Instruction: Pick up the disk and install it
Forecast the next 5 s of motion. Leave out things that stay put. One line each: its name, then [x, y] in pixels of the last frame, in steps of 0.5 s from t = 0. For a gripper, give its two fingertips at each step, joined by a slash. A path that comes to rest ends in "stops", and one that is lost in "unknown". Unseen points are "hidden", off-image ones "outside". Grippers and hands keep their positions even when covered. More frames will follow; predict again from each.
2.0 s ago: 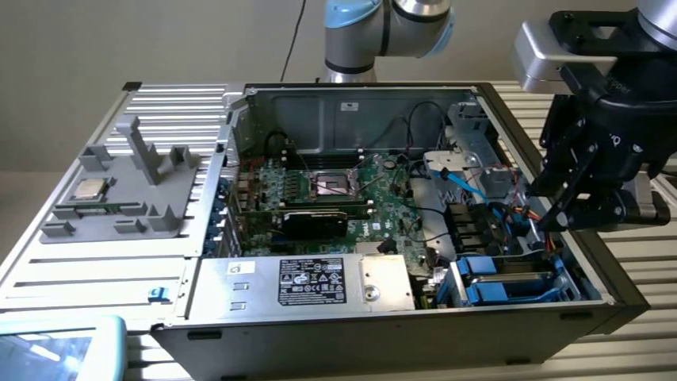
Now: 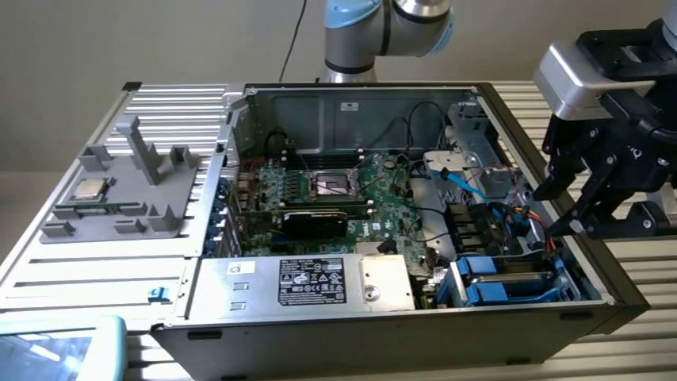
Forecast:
gripper: [545, 197]/[561, 228] [547, 204]/[562, 236] [547, 212]/[562, 244] [548, 217]/[563, 250] [545, 221]/[561, 254] [543, 223]/[560, 255] [548, 230]/[566, 264] [545, 236]/[563, 269] [539, 239]/[558, 272] stops

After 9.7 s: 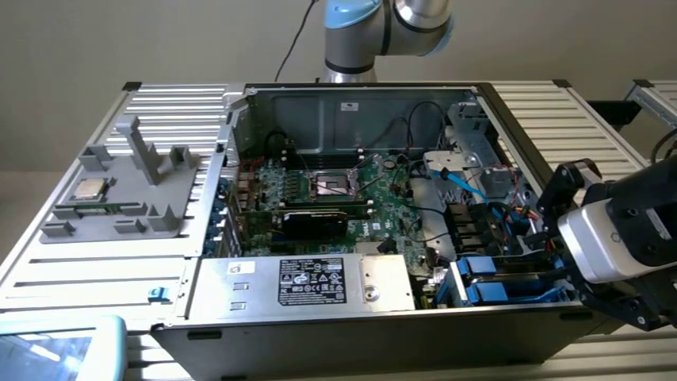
gripper: [536, 240]/[551, 272] [535, 240]/[550, 272] [532, 239]/[547, 270] [530, 238]/[546, 269] [532, 238]/[547, 267] [535, 241]/[547, 263] [535, 242]/[547, 264] [536, 246]/[545, 262] [538, 251]/[541, 256] [543, 242]/[546, 248] [547, 241]/[550, 247]

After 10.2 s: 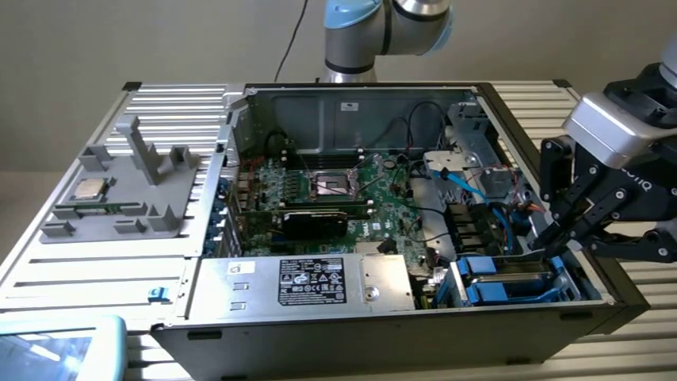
power cable with black connector: [542, 222] [538, 221] [535, 220] [531, 219] [528, 217] [526, 216] [525, 215] stops
gripper: [549, 243]/[553, 248] [546, 240]/[551, 245] [543, 240]/[547, 245] [541, 239]/[545, 245] [536, 238]/[540, 243] [534, 237]/[538, 241] [532, 233]/[536, 238] stops

